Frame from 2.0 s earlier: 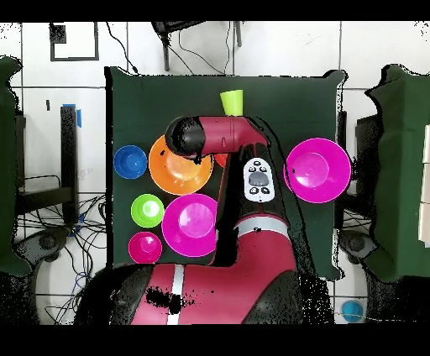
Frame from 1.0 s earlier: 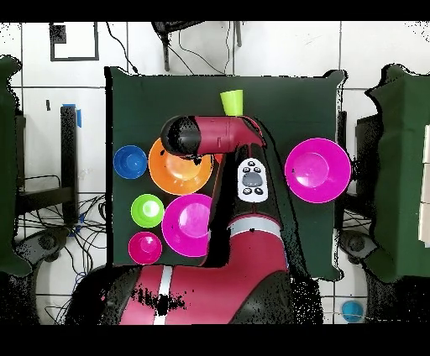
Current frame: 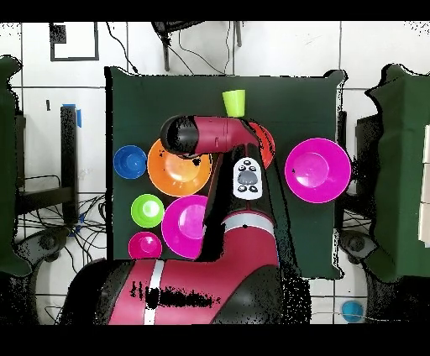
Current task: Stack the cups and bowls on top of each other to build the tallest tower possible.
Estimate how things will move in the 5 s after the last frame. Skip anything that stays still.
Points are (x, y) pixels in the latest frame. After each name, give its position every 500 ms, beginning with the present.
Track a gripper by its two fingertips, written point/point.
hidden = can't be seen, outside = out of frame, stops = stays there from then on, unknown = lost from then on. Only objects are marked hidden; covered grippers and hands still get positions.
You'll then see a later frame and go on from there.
large orange bowl: (179, 165) (178, 168) (177, 169) (176, 169) (173, 171) stops
gripper: (199, 133)/(199, 133) (200, 138)/(200, 138) (200, 139)/(200, 139) (200, 139)/(200, 139) (193, 139)/(205, 139) (193, 141)/(205, 140) (193, 137)/(205, 137) (192, 130)/(205, 130) (194, 127)/(208, 127) (190, 137)/(204, 137) (187, 146)/(200, 146)

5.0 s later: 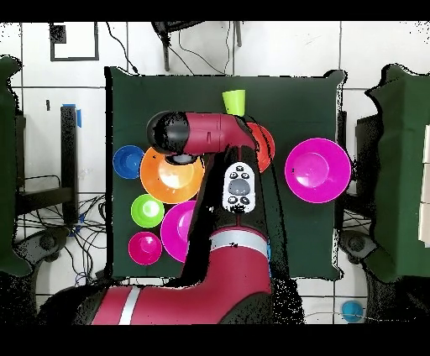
gripper: (187, 146)/(200, 146) (188, 150)/(202, 150) (194, 156)/(207, 156) (185, 152)/(199, 151) (170, 149)/(183, 148) (175, 149)/(189, 148) (183, 149)/(196, 149) (186, 151)/(199, 150) (187, 156)/(200, 156) (187, 160)/(200, 159) (189, 160)/(201, 159)

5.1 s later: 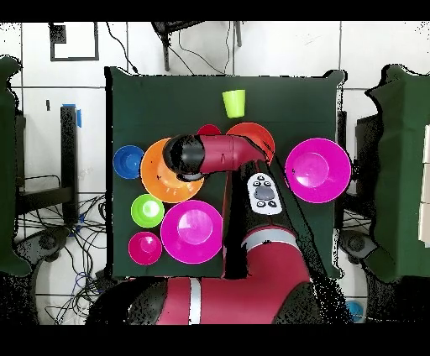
gripper: (188, 160)/(201, 159) (188, 159)/(201, 158) (196, 155)/(208, 154) (204, 151)/(217, 150) (209, 149)/(223, 149) (216, 138)/(230, 138) (222, 121)/(235, 120) (223, 107)/(236, 103) (230, 88)/(243, 84) (228, 96)/(240, 93) (224, 97)/(236, 95)

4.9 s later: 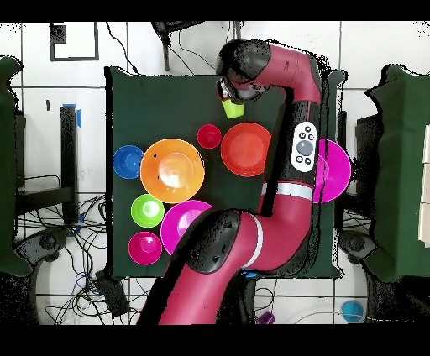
lime green cup: (232, 103) (230, 102) (230, 102) (230, 102) (230, 101) (230, 101) (230, 101) (230, 101) (232, 104) (241, 114) (244, 116)
gripper: (225, 98)/(237, 95) (223, 95)/(235, 92) (226, 92)/(238, 88) (230, 86)/(242, 81) (224, 78)/(237, 73) (216, 74)/(228, 70) (215, 76)/(228, 72) (207, 85)/(219, 80) (206, 98)/(218, 94) (218, 115)/(229, 110) (225, 118)/(235, 113)

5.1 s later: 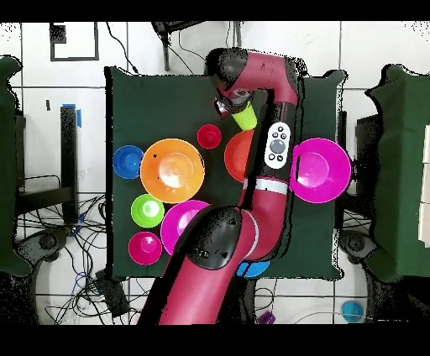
lime green cup: (245, 116) (248, 118) (250, 119) (255, 122) (256, 118) (254, 101) hidden hidden hidden hidden hidden
medium red bowl: (251, 156) (252, 159) (252, 161) (250, 167) stops
gripper: (225, 118)/(236, 113) (232, 123)/(242, 117) (240, 132)/(251, 126) (250, 127)/(250, 127) (249, 122)/(249, 122) (252, 93)/(252, 93) (270, 79)/(270, 79) (257, 64)/(257, 64) (236, 71)/(236, 71) (219, 94)/(219, 94) (204, 109)/(204, 109)

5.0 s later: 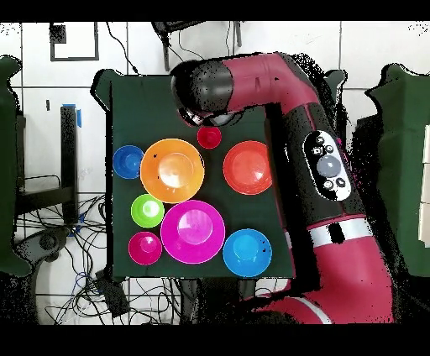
gripper: (202, 112)/(202, 112) (203, 126)/(203, 126) (210, 139)/(210, 139) (208, 141)/(208, 141) (207, 141)/(207, 141) (204, 147)/(204, 147) (206, 155)/(206, 155) (211, 160)/(211, 160) (209, 162)/(209, 162) (204, 159)/(204, 159) (204, 166)/(204, 166)

